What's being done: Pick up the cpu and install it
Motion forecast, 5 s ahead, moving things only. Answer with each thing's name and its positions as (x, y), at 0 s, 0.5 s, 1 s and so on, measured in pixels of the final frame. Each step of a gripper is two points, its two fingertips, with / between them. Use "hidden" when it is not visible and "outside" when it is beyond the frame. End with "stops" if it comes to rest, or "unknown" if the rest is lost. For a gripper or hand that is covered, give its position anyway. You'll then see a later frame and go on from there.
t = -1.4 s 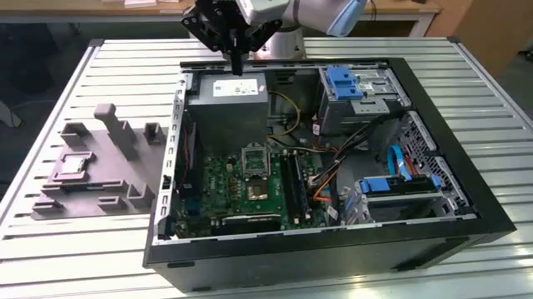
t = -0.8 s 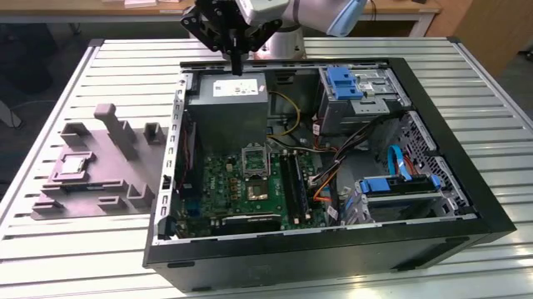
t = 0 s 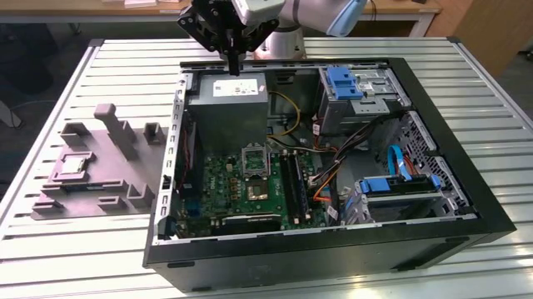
gripper: (237, 76)/(236, 76) (237, 76)/(236, 76) (236, 76)/(235, 76) (232, 76)/(232, 76) (228, 76)/(228, 76) (225, 76)/(224, 76) (223, 76)/(223, 76) (222, 77)/(221, 77) (220, 77)/(219, 77) stops

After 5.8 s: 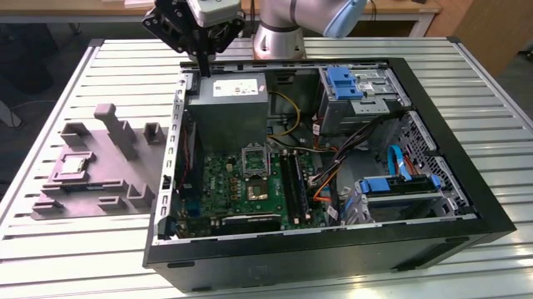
gripper: (209, 78)/(208, 78) (200, 78)/(199, 78) (198, 78)/(198, 78) (198, 78)/(198, 78) (197, 78)/(197, 78) (193, 79)/(193, 79) (188, 79)/(187, 79) (182, 79)/(182, 79) (176, 79)/(176, 79) (169, 80)/(169, 80) (164, 80)/(163, 80)

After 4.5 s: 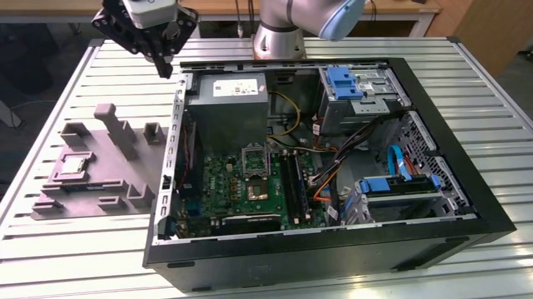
gripper: (169, 80)/(169, 80) (164, 80)/(163, 80) (160, 81)/(160, 81) (158, 81)/(157, 81) (155, 81)/(155, 81) (152, 81)/(152, 81) (148, 81)/(147, 81) (144, 82)/(143, 82) (140, 82)/(139, 82) (137, 82)/(136, 82) (134, 82)/(134, 82)

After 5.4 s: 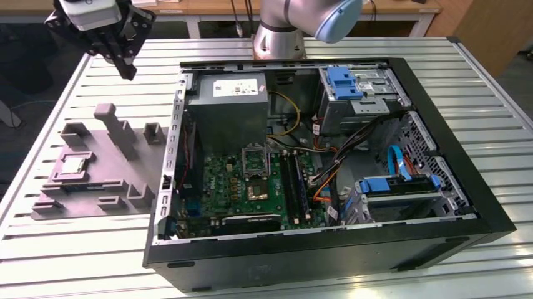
gripper: (132, 83)/(132, 83) (129, 83)/(129, 83) (127, 83)/(127, 83) (126, 83)/(126, 83) (125, 83)/(125, 83) (124, 83)/(124, 83) (123, 83)/(122, 83) (120, 84)/(119, 84) (117, 84)/(116, 84) (115, 84)/(114, 84) (109, 84)/(109, 84)

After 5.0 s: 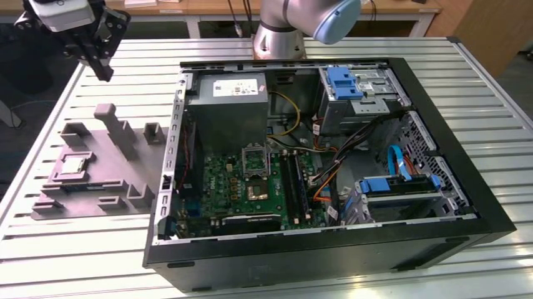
gripper: (109, 84)/(109, 84) (99, 85)/(99, 85) (88, 86)/(87, 86) (73, 87)/(73, 87) (57, 88)/(57, 88) (43, 90)/(42, 90) (42, 90)/(41, 90) (30, 91)/(30, 91) (17, 91)/(17, 91) stops

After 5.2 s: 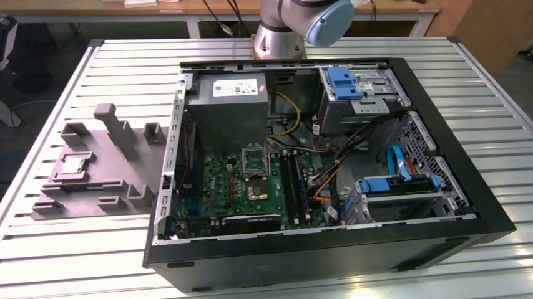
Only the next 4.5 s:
gripper: (13, 92)/(12, 92) (13, 92)/(12, 92) (19, 92)/(6, 92) (25, 91)/outside (28, 90)/outside (28, 90)/outside (29, 90)/outside (34, 95)/outside stops

